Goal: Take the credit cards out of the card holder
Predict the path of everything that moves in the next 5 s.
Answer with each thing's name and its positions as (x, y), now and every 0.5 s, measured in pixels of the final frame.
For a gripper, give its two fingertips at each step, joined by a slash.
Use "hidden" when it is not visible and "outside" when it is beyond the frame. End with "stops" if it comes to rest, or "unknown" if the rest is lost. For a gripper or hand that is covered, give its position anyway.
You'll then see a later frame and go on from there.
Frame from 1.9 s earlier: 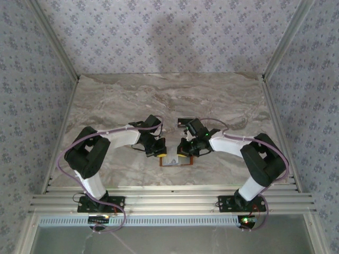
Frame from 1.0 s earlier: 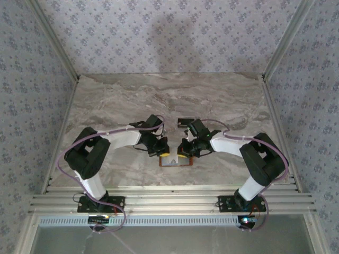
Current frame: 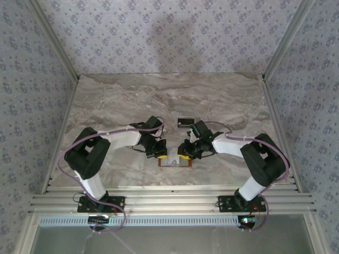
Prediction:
white patterned credit card: (172, 157) (173, 157) (177, 155) (183, 152) (187, 143) (190, 129) (189, 118) (187, 113) stops
robot's left gripper: (165, 157)/(165, 157) (164, 157)/(165, 157) (164, 157)/(165, 157) (164, 157)/(164, 157) (162, 153)/(163, 153) (159, 152)/(160, 151) (155, 152)/(157, 152) (154, 152)/(155, 151) stops
robot's right gripper: (178, 154)/(181, 156) (176, 154)/(179, 155) (180, 153)/(181, 153) (186, 149)/(187, 149) (189, 140)/(189, 140) (193, 126)/(193, 126) (192, 116)/(192, 116) (187, 112)/(187, 111) (186, 116)/(186, 116) (185, 118)/(186, 113) (187, 111)/(187, 106)

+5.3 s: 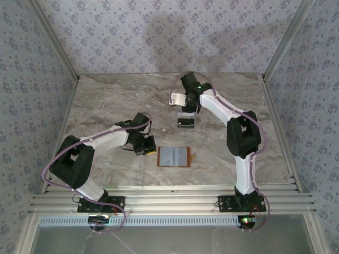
robot's left gripper: (153, 153)/(154, 152) (155, 152)/(156, 152) (157, 152)/(158, 152) (155, 153)/(156, 152) (154, 152)/(155, 152) (156, 149)/(157, 149) (156, 150)/(156, 150) (152, 152)/(152, 152) (153, 151)/(154, 151) (157, 154)/(157, 154) (164, 156)/(164, 156)
robot's right gripper: (186, 108)/(187, 103) (182, 110)/(185, 106) (181, 127)/(183, 126) (176, 148)/(178, 148) (172, 154)/(174, 154) (171, 157)/(174, 157) (166, 156)/(169, 156) (161, 158)/(164, 158) (163, 159)/(166, 159) (166, 160)/(171, 160) (171, 160)/(173, 160)

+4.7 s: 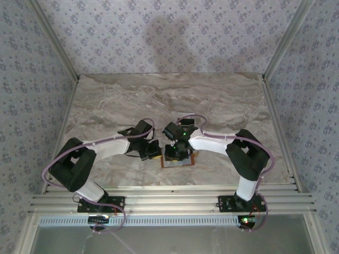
robot's right gripper: (169, 160)/(173, 160) (172, 161)/(173, 161) (176, 160)/(180, 160) (181, 157)/(189, 156) (191, 152)/(199, 152) (183, 150)/(187, 150) (171, 155)/(175, 156) (172, 156)/(176, 157) (174, 156)/(178, 156) (171, 154)/(175, 155) (172, 156)/(175, 156)

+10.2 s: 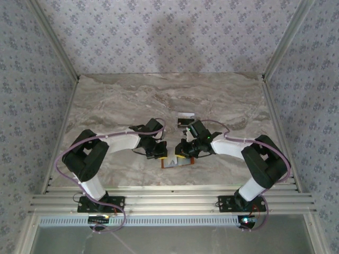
white patterned credit card: (172, 157) (173, 156) (175, 155) (176, 155) (181, 149) (187, 144) (197, 138) (201, 130) (194, 119) (189, 112) (187, 113)
robot's left gripper: (165, 158)/(166, 158) (165, 158)/(165, 158) (165, 158)/(165, 158) (165, 158)/(165, 158) (163, 158)/(163, 158) (159, 156)/(159, 156) (158, 152)/(158, 152) (153, 152)/(154, 152) (150, 149)/(152, 149) stops
robot's right gripper: (175, 154)/(176, 155) (178, 153)/(178, 153) (178, 153)/(179, 153) (179, 154)/(180, 154) (187, 151)/(187, 151) (190, 143)/(190, 143) (197, 137)/(197, 137) (201, 129)/(201, 129) (196, 117)/(196, 117) (190, 112)/(190, 112) (189, 112)/(189, 112)

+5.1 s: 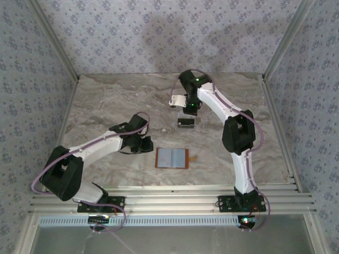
robot's left gripper: (149, 150)/(151, 150) (147, 151)/(149, 151) (146, 151)/(148, 151) (146, 151)/(148, 151) (148, 152)/(150, 152) (155, 156)/(156, 156) (159, 161)/(159, 160) (156, 161)/(156, 161) (152, 160)/(152, 160) (156, 159)/(156, 159) (158, 162)/(158, 161)
robot's right gripper: (188, 112)/(188, 112) (185, 114)/(185, 114) (186, 116)/(187, 114) (188, 109)/(188, 107) (190, 110)/(191, 106) (188, 115)/(190, 114) (185, 132)/(188, 131) (170, 151)/(172, 151) (161, 154)/(162, 154) (162, 156)/(163, 156) (163, 157)/(164, 157)

